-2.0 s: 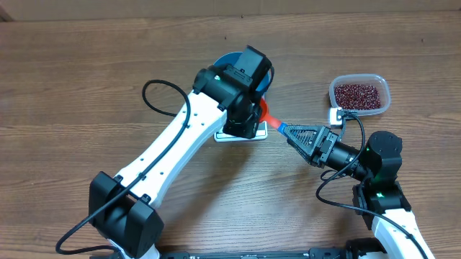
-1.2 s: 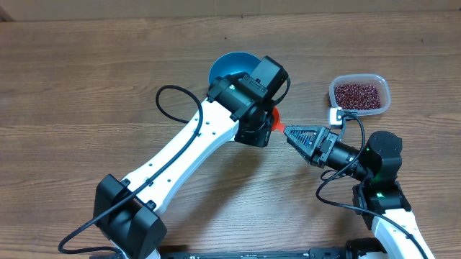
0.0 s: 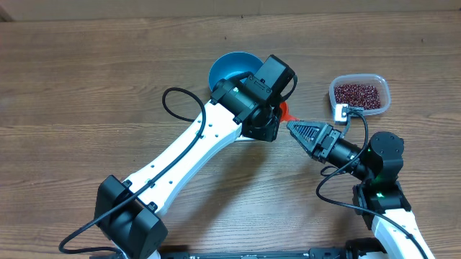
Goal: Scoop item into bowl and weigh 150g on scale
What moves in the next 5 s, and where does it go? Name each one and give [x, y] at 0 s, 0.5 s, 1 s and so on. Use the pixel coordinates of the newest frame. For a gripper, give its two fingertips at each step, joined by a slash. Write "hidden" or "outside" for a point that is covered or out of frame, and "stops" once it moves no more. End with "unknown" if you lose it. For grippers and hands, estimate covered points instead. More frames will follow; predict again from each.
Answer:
red measuring scoop with blue handle: [285, 115] [285, 114] [286, 113] [287, 112] [292, 117] [297, 122] [304, 124] [314, 129] [336, 124] stops
robot's left gripper: [273, 122]/[273, 122] [274, 120]/[274, 119] [275, 118]/[275, 118] [272, 128]/[277, 107] [265, 140]/[279, 103] [257, 134]/[286, 108] [242, 118]/[280, 112] [239, 110]/[275, 122] [247, 114]/[264, 122] [253, 124]/[253, 124] [246, 121]/[246, 121]
robot's right gripper: [289, 125]/[292, 129] [293, 120]/[295, 122] [294, 119]/[295, 120] [295, 119]/[295, 120] [298, 125]/[298, 125] [306, 129]/[306, 129] [311, 132]/[311, 132] [323, 140]/[323, 140] [340, 134]/[340, 134] stops

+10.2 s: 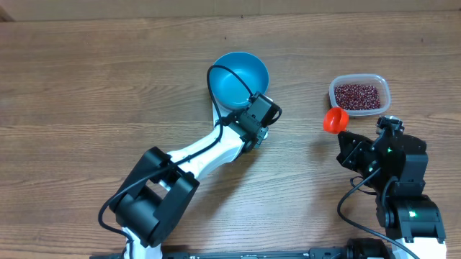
robot's left gripper: [246, 124]/[246, 124] [245, 125]/[245, 125] [243, 125]/[244, 125] [246, 126]/[246, 126] [245, 126]/[245, 126] [245, 126]/[245, 126] [244, 126]/[244, 126] [240, 131]/[240, 131] [232, 118]/[244, 125] [217, 105]/[253, 120] [193, 107]/[232, 119]

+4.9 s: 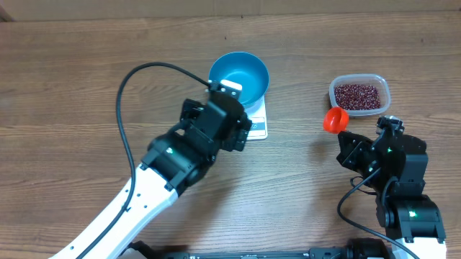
red measuring scoop with blue handle: [337, 124] [337, 124] [337, 124] [337, 125] [338, 125] [347, 117] [359, 105] [364, 100] stops
robot's left gripper: [199, 106]/[238, 119] [188, 97]/[228, 110] stops
robot's right gripper: [341, 135]/[341, 135] [341, 135]/[341, 135] [341, 135]/[341, 135] [341, 135]/[341, 135] [341, 136]/[341, 136] [348, 121]/[348, 121] [363, 108]/[363, 108] stops

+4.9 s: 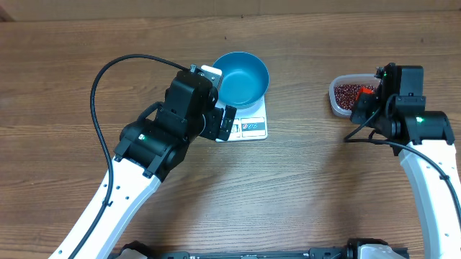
red measuring scoop with blue handle: [364, 99] [364, 97] [364, 95] [364, 91] [369, 93] [383, 88] [379, 81] [378, 78] [375, 81] [372, 87] [375, 90]
robot's right gripper: [363, 108]/[363, 108] [363, 108]/[363, 108] [364, 106]/[364, 106] [365, 97]/[365, 97] [364, 99]/[364, 99] [387, 92]/[387, 92] [382, 85]/[382, 85] [381, 83]/[381, 83] [379, 83]/[379, 83] [375, 89]/[375, 89] [379, 89]/[379, 89]

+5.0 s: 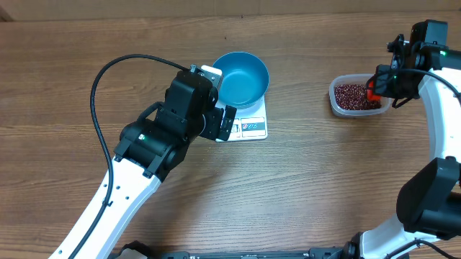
red measuring scoop with blue handle: [375, 90] [375, 95] [370, 97] [365, 97] [362, 96] [360, 96] stops
robot's right gripper: [379, 89]/[379, 89] [377, 95]/[377, 95] [370, 100]/[370, 100] [361, 104]/[361, 104] [359, 104]/[359, 104] [358, 104]/[358, 104] [357, 103]/[357, 103] [354, 104]/[354, 104] [356, 103]/[356, 103] [358, 103]/[358, 103] [354, 106]/[354, 106]

